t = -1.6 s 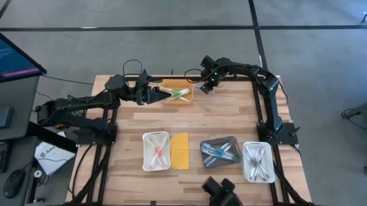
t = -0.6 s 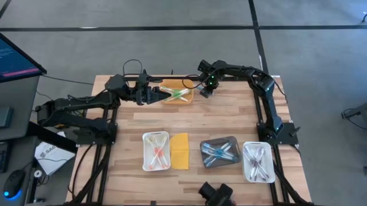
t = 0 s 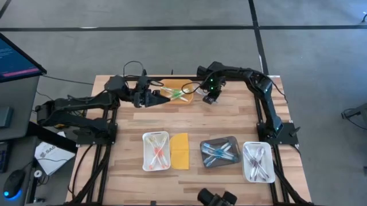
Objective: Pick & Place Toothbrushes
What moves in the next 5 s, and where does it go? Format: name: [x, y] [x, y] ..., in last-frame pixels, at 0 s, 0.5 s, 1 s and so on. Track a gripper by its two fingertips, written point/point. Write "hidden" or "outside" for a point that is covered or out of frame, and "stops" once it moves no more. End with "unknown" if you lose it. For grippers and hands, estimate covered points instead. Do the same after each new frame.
blue and white toothbrush: [206, 95] [204, 86] [202, 77] [198, 77] [200, 93] [211, 122] [215, 132] [216, 135] [216, 143] [216, 151] [216, 153]
robot's left gripper: [171, 100]/[167, 101] [170, 103]/[166, 104] [171, 98]/[168, 100] [177, 95]/[175, 96] [180, 100]/[179, 101] [178, 114]/[177, 117] [176, 117]/[175, 120] [189, 129]/[188, 131] [184, 130]/[180, 134] [164, 124]/[157, 129] [173, 133]/[169, 138]
robot's right gripper: [215, 100]/[215, 100] [214, 93]/[214, 93] [214, 88]/[214, 88] [208, 89]/[208, 89] [211, 105]/[211, 105] [225, 130]/[225, 130] [230, 140]/[230, 140] [231, 142]/[231, 142] [237, 148]/[237, 148] [225, 149]/[225, 149] [229, 144]/[229, 144]

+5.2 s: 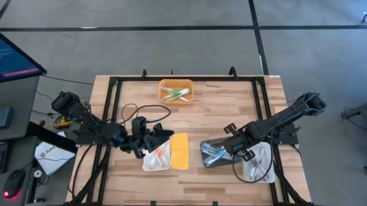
robot's left gripper: [173, 133]/[169, 138] [173, 131]/[169, 136] [173, 130]/[169, 135] [173, 131]/[169, 136] [174, 130]/[170, 135] [179, 124]/[178, 127] [179, 127]/[178, 129] [180, 127]/[178, 130] [181, 137]/[182, 138] [171, 133]/[171, 133] [160, 129]/[160, 129]
robot's right gripper: [233, 145]/[233, 145] [229, 145]/[229, 145] [227, 144]/[227, 144] [225, 147]/[225, 146] [223, 143]/[222, 134] [220, 132]/[220, 131] [223, 142]/[223, 142] [211, 138]/[211, 138] [199, 140]/[199, 140] [197, 133]/[197, 133] [194, 133]/[194, 133]

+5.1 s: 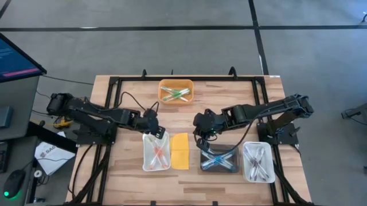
robot's left gripper: [159, 129]/[159, 129] [162, 128]/[162, 128] [167, 132]/[167, 132] [167, 124]/[167, 124] [167, 120]/[167, 120] [168, 118]/[168, 118] [168, 118]/[168, 118] [169, 117]/[169, 117] [169, 116]/[169, 116] [170, 116]/[170, 116] [171, 114]/[171, 114]
robot's right gripper: [194, 133]/[194, 133] [193, 133]/[193, 133] [193, 133]/[193, 133] [193, 133]/[193, 133] [203, 126]/[203, 126] [217, 118]/[217, 118] [225, 115]/[225, 115] [232, 115]/[232, 115] [232, 114]/[232, 114] stops

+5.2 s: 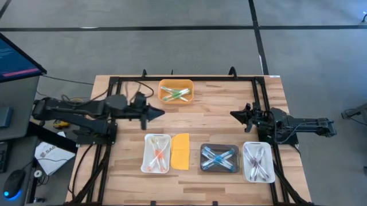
robot's left gripper: [166, 112]/[166, 112] [143, 118]/[143, 118] [134, 117]/[134, 117] [133, 114]/[133, 114] [141, 119]/[141, 119] [142, 120]/[142, 120] [143, 121]/[143, 121] [146, 123]/[146, 123] stops

